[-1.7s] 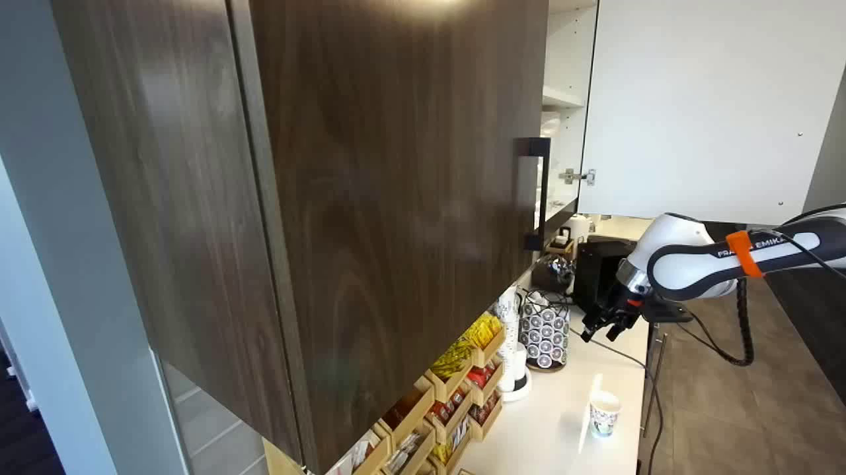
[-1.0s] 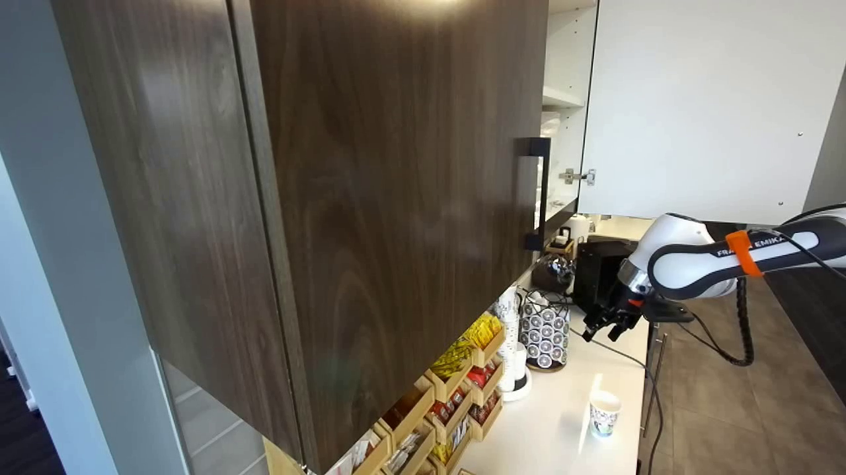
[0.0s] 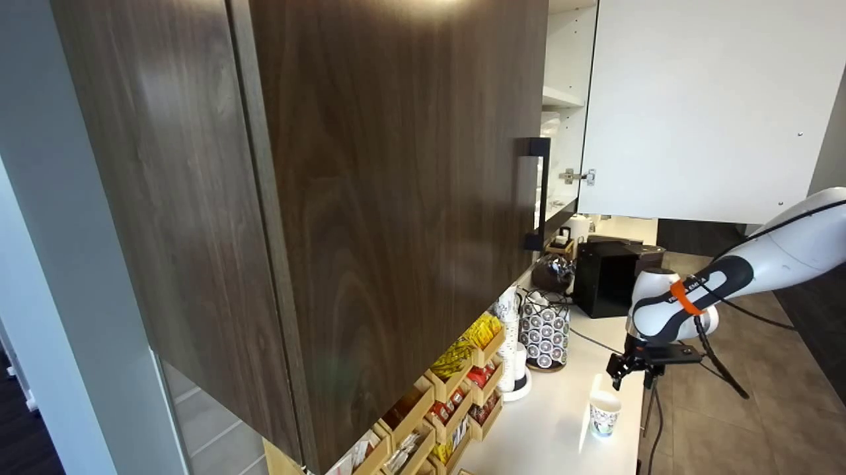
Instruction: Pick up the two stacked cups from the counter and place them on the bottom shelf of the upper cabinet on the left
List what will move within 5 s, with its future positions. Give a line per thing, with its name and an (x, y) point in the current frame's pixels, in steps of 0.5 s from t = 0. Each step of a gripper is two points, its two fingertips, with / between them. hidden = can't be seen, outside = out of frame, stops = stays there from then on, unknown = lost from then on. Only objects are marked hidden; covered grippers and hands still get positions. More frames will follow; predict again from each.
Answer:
stacked patterned paper cups: (604, 414) (605, 414) (606, 414) (607, 414) (604, 414) (595, 415) (582, 418) (568, 422) stops
gripper: (645, 386)/(617, 389) (640, 398)/(612, 399) (639, 404)/(611, 404) (652, 408)/(623, 407) (642, 414)/(612, 409) (612, 412)/(586, 406) (598, 409)/(574, 404) (592, 403)/(568, 397) (594, 404)/(568, 397) (589, 407)/(562, 396) (596, 416)/(566, 401)

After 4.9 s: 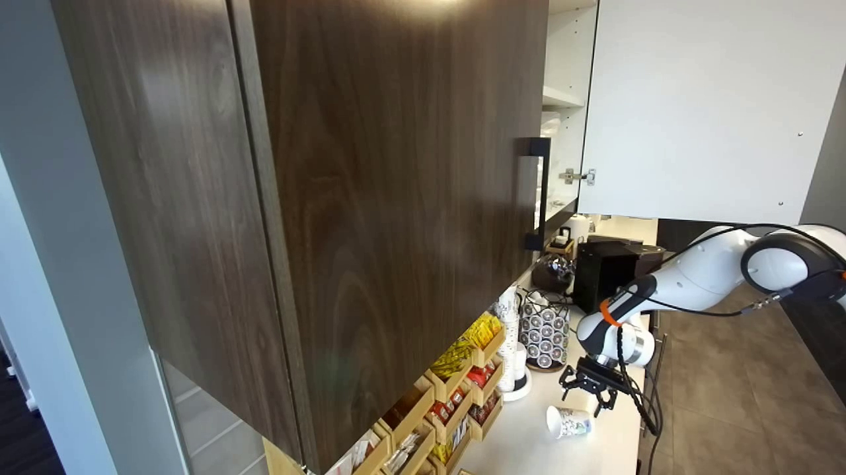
stacked patterned paper cups: (568, 422) (568, 422) (568, 422) (568, 422) (568, 421) (566, 419) (571, 413) (581, 395) (584, 385) (583, 356) (582, 318)
gripper: (594, 416)/(564, 401) (603, 421)/(575, 402) (600, 421)/(574, 401) (595, 425)/(571, 405) (592, 429)/(570, 408) (588, 431)/(568, 411) (587, 420)/(572, 407) (600, 395)/(581, 386) (600, 381)/(580, 374) (598, 352)/(578, 347) (592, 300)/(572, 300)

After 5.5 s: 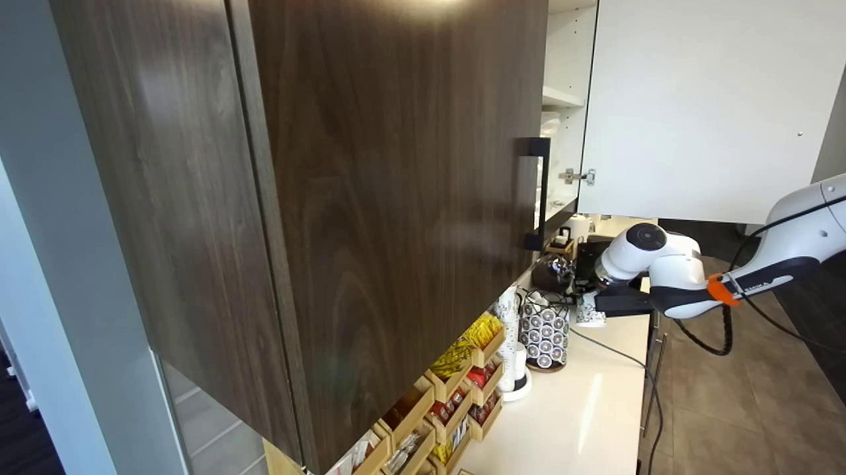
stacked patterned paper cups: (590, 309) (592, 291) (598, 271) (605, 252) (605, 240) (600, 215) (593, 190) (576, 182) (564, 183) (558, 186) (555, 189)
gripper: (597, 294)/(578, 295) (598, 274)/(579, 277) (605, 253)/(586, 258) (609, 234)/(590, 240) (608, 220)/(590, 227) (603, 200)/(585, 207) (601, 169)/(583, 176) (578, 167)/(562, 172) (570, 166)/(555, 171) (562, 173)/(547, 178) (558, 172)/(544, 176)

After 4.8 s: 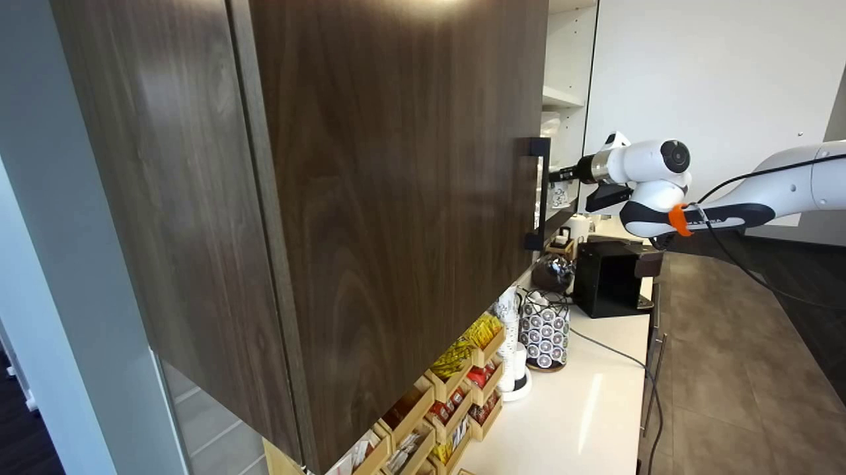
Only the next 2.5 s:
gripper: (560, 174)/(545, 178) (560, 172)/(541, 177) (566, 164)/(543, 170) (587, 144)/(562, 151) (614, 146)/(587, 157) (629, 149)/(602, 159)

